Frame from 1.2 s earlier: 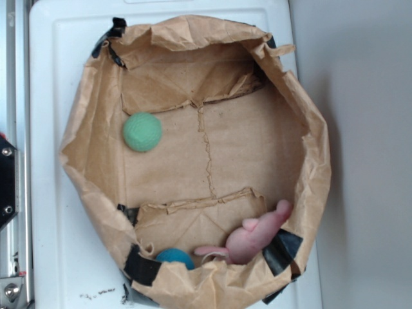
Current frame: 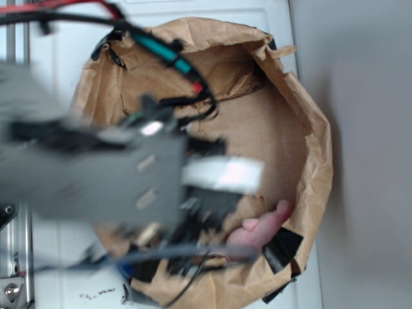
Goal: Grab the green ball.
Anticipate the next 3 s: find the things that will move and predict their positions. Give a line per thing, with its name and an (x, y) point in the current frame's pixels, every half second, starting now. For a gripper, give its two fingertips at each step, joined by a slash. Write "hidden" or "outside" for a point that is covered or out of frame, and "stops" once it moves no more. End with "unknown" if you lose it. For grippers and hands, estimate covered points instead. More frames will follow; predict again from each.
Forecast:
black robot gripper: (180, 222)/(169, 145) (186, 208)/(179, 129) (182, 191)/(179, 113) (162, 170)/(162, 97) (149, 160)/(150, 91) (152, 165)/(150, 99) (164, 169)/(161, 103)

